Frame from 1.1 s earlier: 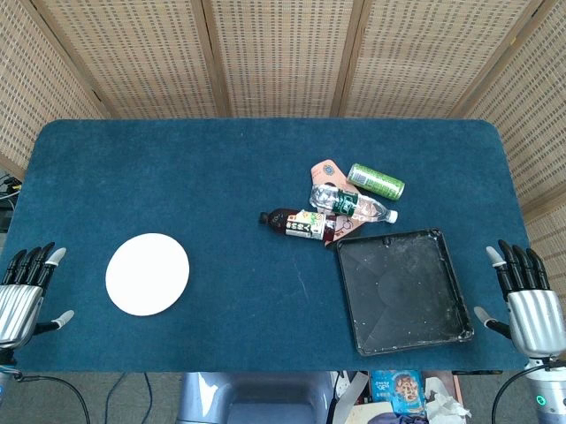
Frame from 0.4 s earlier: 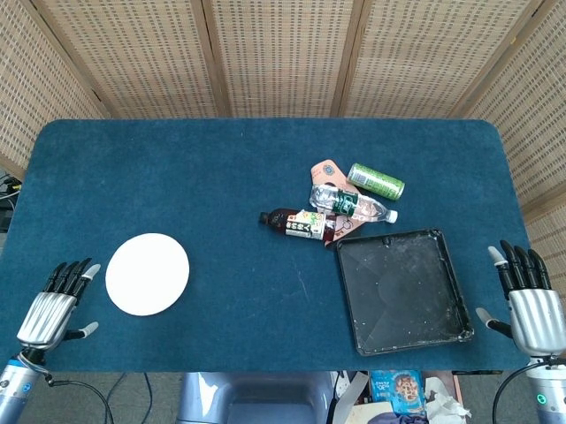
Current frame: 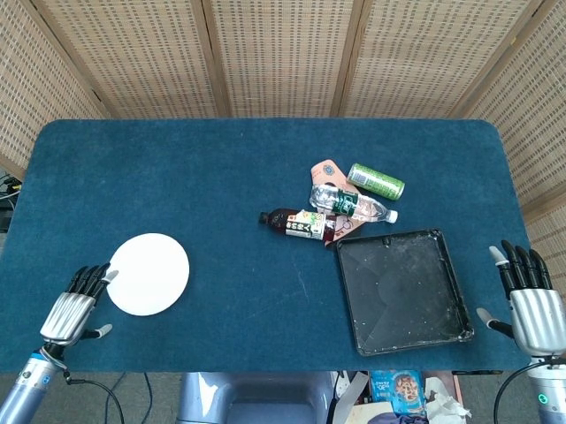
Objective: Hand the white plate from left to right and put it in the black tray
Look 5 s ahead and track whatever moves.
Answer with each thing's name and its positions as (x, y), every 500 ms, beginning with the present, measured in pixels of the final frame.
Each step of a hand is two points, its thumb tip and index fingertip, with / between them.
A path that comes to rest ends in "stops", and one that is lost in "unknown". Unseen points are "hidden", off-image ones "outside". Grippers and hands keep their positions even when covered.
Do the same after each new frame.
white plate: (147, 274) (147, 274) (150, 270) (154, 261) (162, 252) (202, 259) (263, 276) (284, 267) stops
left hand: (111, 326)/(117, 271) (122, 320)/(129, 280) (124, 307)/(129, 285) (126, 292)/(129, 285) (139, 273)/(141, 266) (180, 272)/(183, 265) (238, 286)/(244, 280) (241, 307)/(261, 255) (180, 285)/(195, 225) (95, 261)/(82, 194) (67, 260)/(39, 196)
right hand: (478, 309)/(490, 247) (478, 308)/(492, 246) (478, 308)/(492, 246) (478, 308)/(491, 246) (478, 308)/(491, 246) (477, 308)/(491, 246) (477, 307)/(490, 246) (476, 307)/(488, 246) (463, 314)/(467, 252) (403, 320)/(381, 264) (336, 324)/(298, 282)

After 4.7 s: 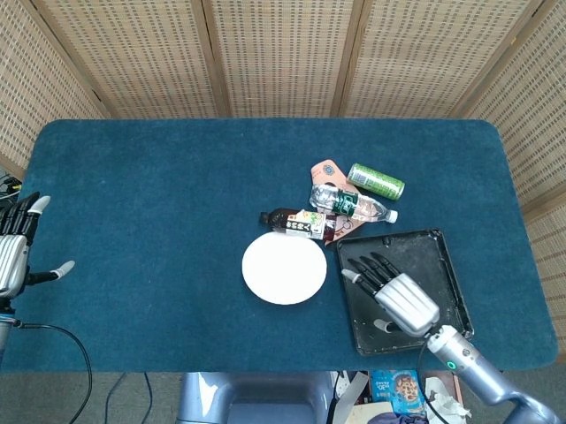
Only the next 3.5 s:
white plate: (284, 268) (284, 268) (285, 264) (292, 264) (339, 261) (387, 265) (395, 279) (392, 286)
left hand: (73, 262)/(50, 197) (62, 259)/(33, 195) (68, 262)/(43, 198) (73, 264)/(51, 201) (76, 266)/(56, 203) (79, 266)/(60, 204) (80, 268)/(62, 205) (78, 272)/(61, 208)
right hand: (375, 322)/(342, 271) (310, 326)/(269, 290) (293, 300)/(274, 279) (294, 286)/(287, 275) (351, 280)/(344, 269) (405, 284)/(397, 273) (422, 305)/(404, 271) (448, 322)/(426, 267)

